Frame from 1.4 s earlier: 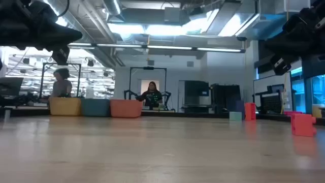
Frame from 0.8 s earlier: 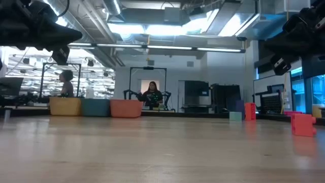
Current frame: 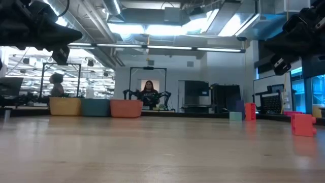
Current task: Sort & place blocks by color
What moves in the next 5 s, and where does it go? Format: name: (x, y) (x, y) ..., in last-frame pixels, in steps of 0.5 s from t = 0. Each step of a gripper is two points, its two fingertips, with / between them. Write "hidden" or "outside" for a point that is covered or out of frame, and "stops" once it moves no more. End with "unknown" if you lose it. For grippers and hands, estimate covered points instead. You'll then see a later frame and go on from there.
robot's right gripper: (263, 45)/(262, 47) (263, 45)/(262, 47) (263, 45)/(262, 47) (263, 45)/(262, 47) (263, 45)/(262, 47) (259, 41)/(258, 43) outside (240, 20)/(250, 29) (244, 68)/(257, 71) (245, 97)/(255, 96) (245, 109)/(255, 106)

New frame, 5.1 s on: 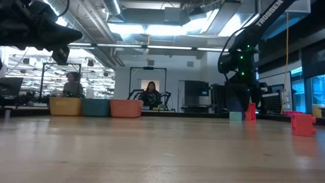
red toy block: (250, 111) (253, 90) (256, 68) (251, 44) hidden hidden hidden hidden hidden hidden hidden
robot's left gripper: (82, 35)/(82, 35) (82, 36)/(82, 36) (82, 36)/(82, 36) (82, 36)/(82, 36) (81, 12)/(81, 12) (82, 4)/(82, 4) outside outside outside outside outside
robot's right gripper: (245, 110)/(255, 107) (248, 110)/(253, 109) (259, 83)/(264, 83) (237, 31)/(241, 38) outside outside outside outside outside stops

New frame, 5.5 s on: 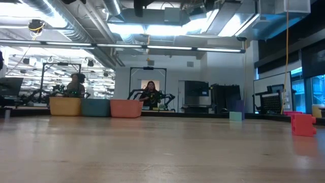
red toy block: hidden hidden hidden hidden hidden hidden (96, 29) (76, 69) (70, 94) (69, 100) hidden
robot's left gripper: outside outside outside outside outside outside (86, 31)/(91, 31) (69, 73)/(75, 74) (68, 91)/(75, 91) (67, 96)/(74, 97) (66, 94)/(74, 96)

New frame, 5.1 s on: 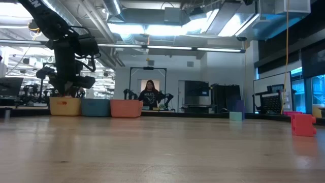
robot's left gripper: (65, 94)/(74, 96) (66, 94)/(75, 96) (70, 80)/(78, 81) (100, 48)/(105, 43) outside outside outside outside outside outside outside
robot's right gripper: outside outside outside outside outside outside outside outside outside outside (260, 27)/(276, 41)

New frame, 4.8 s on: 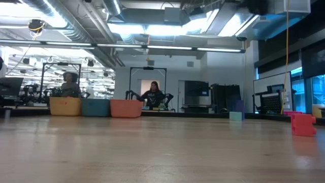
red toy block: (303, 125) (303, 125) (303, 125) (303, 125) (303, 125) (283, 102) (258, 74) (224, 42) (184, 7) (176, 1) (176, 0)
robot's right gripper: outside/(235, 14) (280, 55)/(310, 65) (269, 94)/(307, 100) (272, 114)/(313, 117) (277, 124)/(311, 126) (288, 124)/(300, 124) (253, 75)/(261, 78) (180, 26)/(182, 33) outside outside outside

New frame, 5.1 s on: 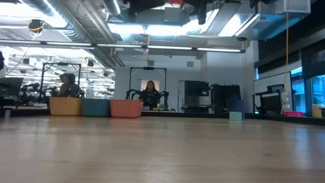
robot's left gripper: (168, 2)/outside outside outside outside outside outside (167, 3)/outside outside outside stops
robot's right gripper: outside outside outside outside outside outside outside/(193, 13) outside/(216, 24) outside/(215, 15) stops

